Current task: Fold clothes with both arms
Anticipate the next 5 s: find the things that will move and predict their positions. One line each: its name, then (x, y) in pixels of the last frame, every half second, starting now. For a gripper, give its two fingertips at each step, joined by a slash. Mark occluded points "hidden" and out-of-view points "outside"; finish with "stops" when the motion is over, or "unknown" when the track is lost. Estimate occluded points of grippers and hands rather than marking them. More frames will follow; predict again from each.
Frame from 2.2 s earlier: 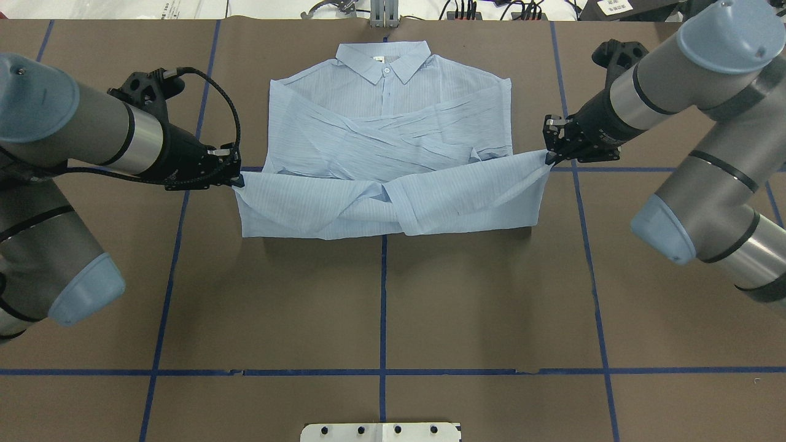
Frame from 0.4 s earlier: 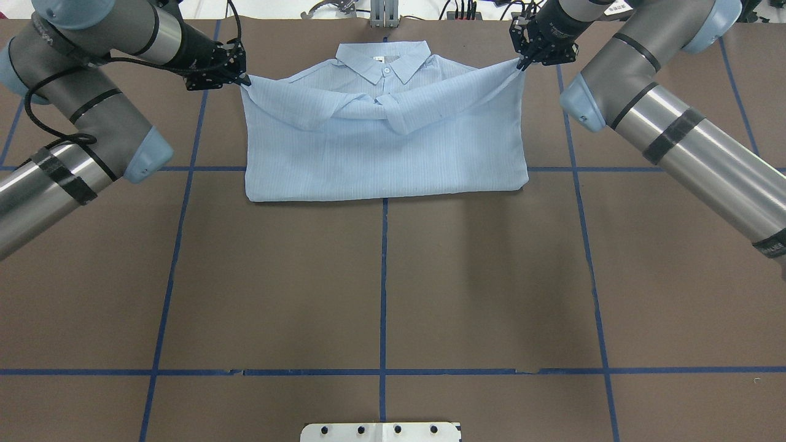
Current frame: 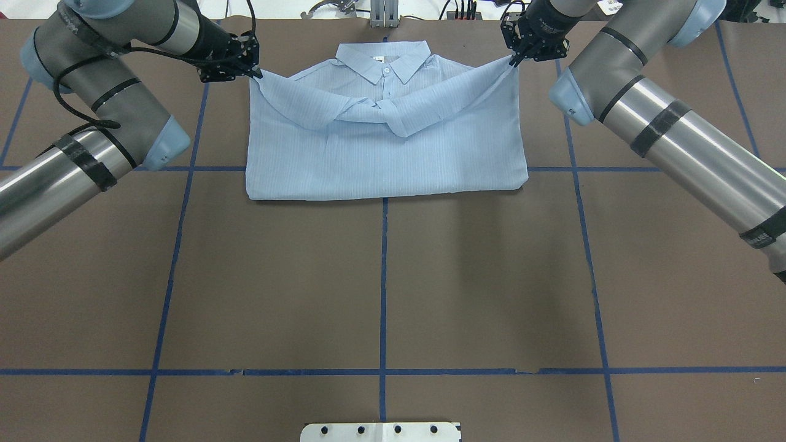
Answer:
light blue collared shirt: (386, 130) (386, 130) (387, 129) (387, 130) (387, 130) (387, 130) (387, 130) (387, 130) (387, 130) (396, 141) (440, 194)
robot's left gripper: (259, 76)/(259, 75) (265, 71)/(265, 70) (262, 68)/(262, 68) (261, 67)/(261, 67) (248, 71)/(268, 58) (235, 71)/(269, 48) (234, 71)/(269, 48) stops
robot's right gripper: (513, 63)/(513, 63) (513, 63)/(513, 63) (517, 64)/(517, 64) (516, 63)/(516, 63) (506, 65)/(532, 74) (505, 104)/(545, 115) (502, 150)/(538, 158) (502, 168)/(527, 173) (518, 165)/(523, 166) (528, 177)/(528, 177) (562, 265)/(562, 265)

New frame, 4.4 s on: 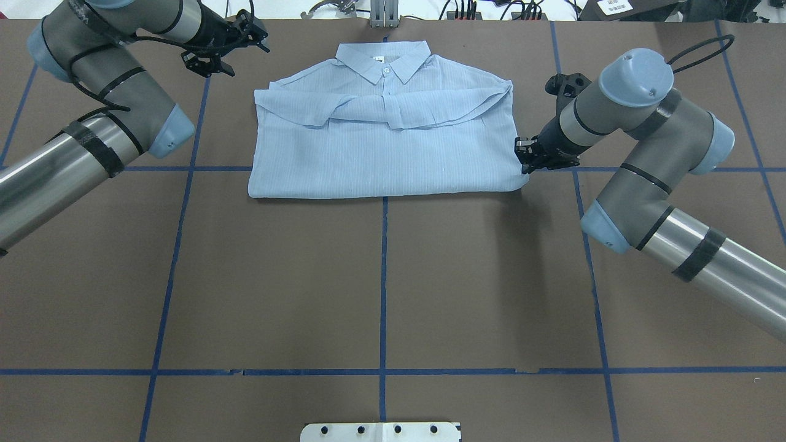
light blue collared shirt: (387, 130) (431, 183) (472, 234) (481, 266) (488, 292) (488, 292) (488, 292) (488, 292) (487, 292) (460, 270) (421, 239)
robot's left gripper: (234, 71)/(266, 50) (234, 68)/(265, 46) (225, 73)/(256, 51) (225, 78)/(259, 54) (268, 125)/(306, 103) (321, 222)/(360, 204) (323, 246)/(358, 231) (330, 244)/(352, 235) (342, 234)/(342, 234) (319, 176)/(319, 176) (324, 105)/(325, 105)
robot's right gripper: (525, 171)/(525, 171) (555, 241)/(555, 241) (560, 386)/(560, 386) outside (526, 327)/(568, 323) (554, 246)/(598, 250) (552, 237)/(596, 241) (553, 234)/(597, 239) (556, 231)/(600, 237) (559, 225)/(603, 231) (563, 211)/(607, 219)

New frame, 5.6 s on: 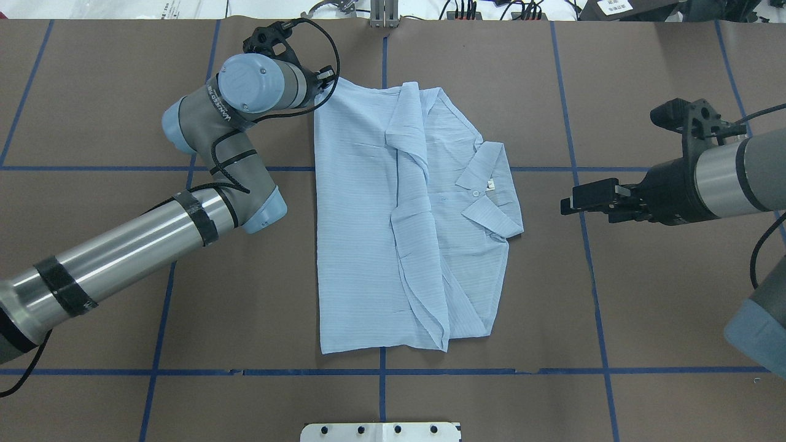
robot's left gripper: (319, 89)/(319, 89) (312, 86)/(333, 75) (265, 98)/(301, 80) (242, 113)/(278, 96) (242, 114)/(279, 96) (244, 113)/(281, 95) stops
robot's right gripper: (562, 208)/(606, 215) (545, 203)/(590, 210) (479, 238)/(527, 238) (414, 291)/(463, 277) (406, 305)/(449, 285) (412, 316)/(454, 295) (426, 311)/(467, 291) (481, 290)/(522, 268) (522, 285)/(565, 263) (480, 243)/(525, 223) (426, 204)/(468, 185)

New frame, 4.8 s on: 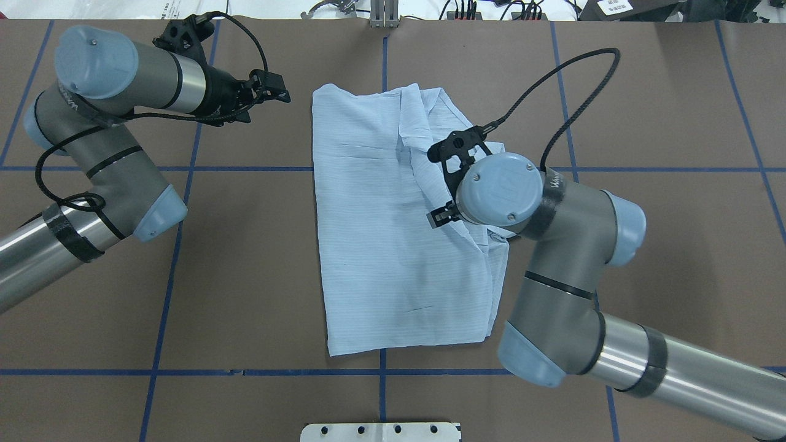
robot's left gripper: (251, 116)/(287, 98) (249, 117)/(285, 99) (249, 118)/(285, 100) (249, 119)/(285, 102) (253, 121)/(290, 103) (259, 122)/(295, 103) (289, 165)/(326, 143) (318, 268)/(359, 244) (325, 359)/(369, 335) (321, 366)/(361, 344) (327, 359)/(356, 343)
robot's right gripper: (446, 215)/(490, 195) (412, 194)/(452, 176) (420, 183)/(458, 165) (428, 181)/(466, 163) (471, 163)/(508, 142) (514, 142)/(553, 121) (530, 165)/(571, 146) (542, 196)/(585, 187) (539, 205)/(584, 200) stops

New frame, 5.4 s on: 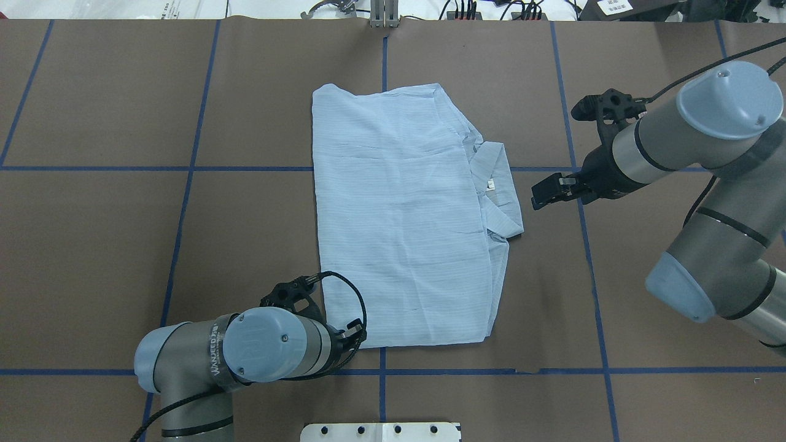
robot's left gripper: (329, 355)/(354, 340) (327, 346)/(353, 331) (320, 351)/(358, 328) (322, 350)/(358, 329) (329, 347)/(353, 333) (341, 341)/(350, 336) (346, 329)/(346, 329) stops
robot's right gripper: (535, 204)/(579, 199) (535, 205)/(580, 199) (536, 205)/(580, 199) (536, 204)/(581, 199) (537, 205)/(582, 200) (538, 206)/(582, 200) (533, 209)/(578, 205) (487, 250)/(534, 260) (449, 296)/(490, 324) (447, 305)/(486, 336) (451, 308)/(489, 338)

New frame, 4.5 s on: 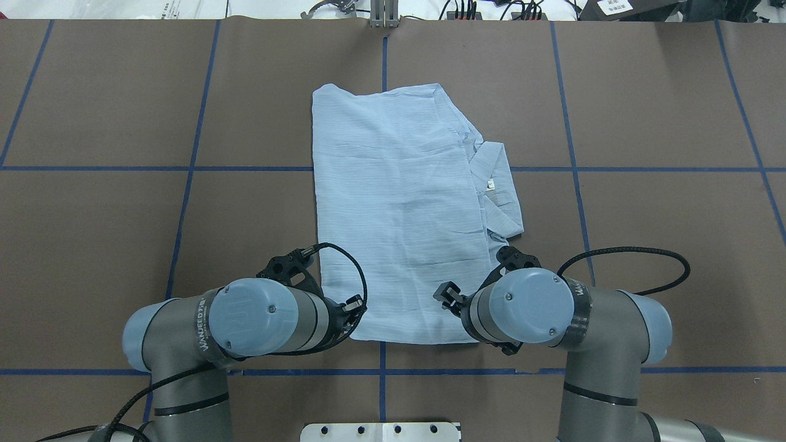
light blue collared shirt: (409, 219) (409, 219) (409, 219) (409, 219) (409, 219) (409, 220) (409, 251) (409, 281) (409, 286) (410, 267) (412, 252)
robot's left gripper: (346, 324)/(347, 324) (346, 324)/(347, 323) (346, 323)/(347, 323) (346, 323)/(346, 323) (345, 322)/(346, 322) (346, 321)/(346, 321) (346, 322)/(347, 322) (333, 358)/(334, 358) (310, 389)/(310, 389) (330, 328)/(330, 327) (339, 220)/(339, 220)
robot's right gripper: (447, 305)/(487, 336) (451, 309)/(489, 338) (450, 316)/(489, 345) (454, 322)/(482, 342) (455, 324)/(468, 334) (457, 324)/(458, 324) (447, 330)/(447, 331) (428, 394)/(429, 394) (437, 391)/(438, 392) (440, 314)/(441, 315) (450, 250)/(451, 250)

